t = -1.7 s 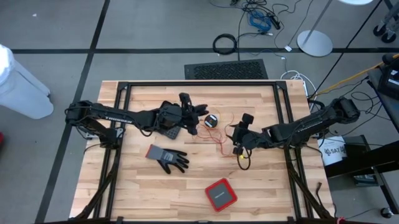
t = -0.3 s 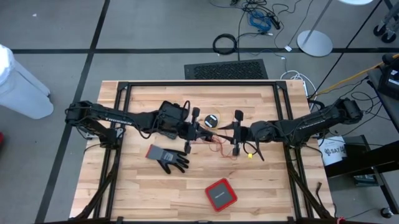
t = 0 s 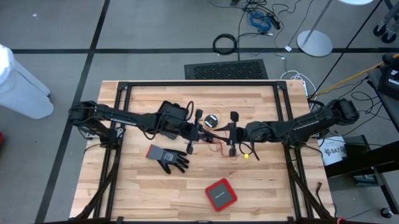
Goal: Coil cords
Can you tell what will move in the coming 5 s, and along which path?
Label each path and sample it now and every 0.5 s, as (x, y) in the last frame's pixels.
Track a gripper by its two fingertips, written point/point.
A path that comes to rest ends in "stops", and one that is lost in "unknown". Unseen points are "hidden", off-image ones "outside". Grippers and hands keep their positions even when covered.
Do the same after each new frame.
black spool of red wire: (208, 138) (210, 135) (211, 131) (212, 135) (213, 135) (213, 135) (216, 138) (218, 137) (218, 136) (222, 130) (225, 124)
robot's left gripper: (215, 138)/(215, 138) (214, 137)/(214, 137) (214, 124)/(214, 131) (210, 124)/(209, 131) (210, 131)/(210, 131) (211, 131)/(211, 131) (214, 133)/(214, 133) (215, 134)/(215, 134) (215, 134)/(215, 134) (212, 119)/(212, 126) (214, 124)/(213, 131)
robot's right gripper: (214, 135)/(214, 130) (214, 133)/(214, 133) (216, 128)/(216, 128) (217, 131)/(217, 131) (217, 131)/(217, 131) (219, 134)/(219, 132) (217, 134)/(217, 132) (216, 133)/(216, 132) (216, 131)/(216, 131) (221, 124)/(221, 124) (225, 120)/(225, 120)

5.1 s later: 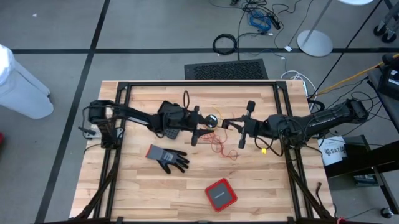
black spool of red wire: (225, 124) (225, 125) (227, 127) (229, 122) (222, 121) (219, 119) (219, 118) (221, 118) (222, 117) stops
robot's left gripper: (215, 126)/(214, 133) (217, 130)/(217, 135) (217, 129)/(217, 129) (217, 129)/(217, 129) (222, 134)/(222, 134) (227, 134)/(227, 134) (224, 127)/(224, 128) (223, 124)/(224, 126) (222, 119)/(223, 124) (220, 118)/(220, 120) (220, 125)/(220, 126)

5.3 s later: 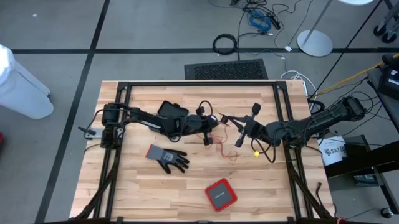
robot's left gripper: (219, 124)/(219, 124) (212, 111)/(212, 112) (212, 119)/(212, 119) (221, 131)/(221, 131) (226, 129)/(226, 129) (221, 122)/(221, 122) (217, 114)/(217, 115) (208, 117)/(209, 120) (213, 120)/(215, 127) (216, 120)/(219, 126) (218, 123)/(218, 124)
robot's right gripper: (228, 117)/(228, 117) (231, 122)/(231, 122) (232, 116)/(232, 116) (225, 111)/(225, 111) (223, 111)/(223, 111) (223, 113)/(223, 113) (227, 115)/(227, 115) (228, 113)/(228, 113) stops

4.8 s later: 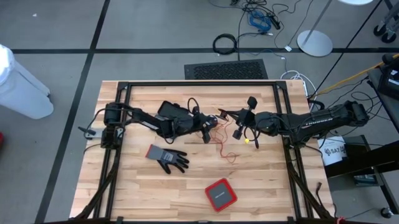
black spool of red wire: (223, 114) (224, 116) (224, 117) (222, 117) (217, 116) (212, 116) (213, 116) (218, 115) (223, 118) (224, 121) (223, 121)
robot's left gripper: (216, 119)/(218, 124) (216, 119)/(216, 119) (207, 114)/(207, 114) (209, 116)/(209, 116) (212, 119)/(212, 119) (219, 125)/(219, 125) (220, 125)/(220, 125) (217, 122)/(217, 122) (217, 121)/(217, 121) (217, 121)/(217, 121) (220, 120)/(220, 122)
robot's right gripper: (227, 112)/(227, 112) (228, 113)/(228, 113) (227, 115)/(227, 115) (226, 115)/(226, 115) (220, 113)/(220, 113) (216, 113)/(216, 113) (215, 111)/(215, 111) (220, 111)/(220, 111) (229, 116)/(229, 116) stops

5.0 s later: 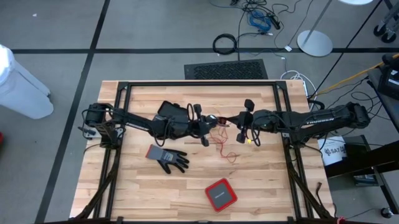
black spool of red wire: (223, 121) (222, 121) (223, 116) (217, 118) (215, 113) (214, 111) stops
robot's left gripper: (220, 120)/(220, 122) (219, 117)/(221, 123) (218, 116)/(220, 122) (221, 112)/(223, 118) (222, 117)/(224, 123) (222, 124)/(223, 130) (226, 130)/(227, 135) (216, 140)/(217, 145) (215, 141)/(217, 146) (215, 133)/(218, 138) (219, 129)/(221, 134)
robot's right gripper: (227, 119)/(227, 119) (227, 117)/(227, 117) (228, 114)/(228, 114) (222, 116)/(222, 116) (221, 111)/(221, 111) (220, 107)/(220, 107) stops

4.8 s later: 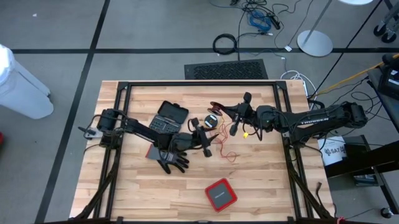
black spool of red wire: (216, 109) (216, 108) (218, 106) (219, 103) (225, 101) (229, 100) (229, 102) (228, 104) stops
robot's left gripper: (217, 129)/(219, 134) (223, 138)/(223, 138) (227, 148)/(227, 148) (222, 143)/(222, 144) (223, 144)/(224, 151) (224, 152)/(225, 162) (229, 122)/(234, 132) (235, 122)/(236, 133) (236, 124)/(237, 134) (240, 126)/(241, 131) (239, 128)/(239, 129)
robot's right gripper: (221, 107)/(221, 107) (221, 107)/(221, 107) (222, 104)/(222, 104) (225, 102)/(225, 102) (230, 100)/(230, 100) (234, 98)/(234, 98) (232, 103)/(232, 103) stops

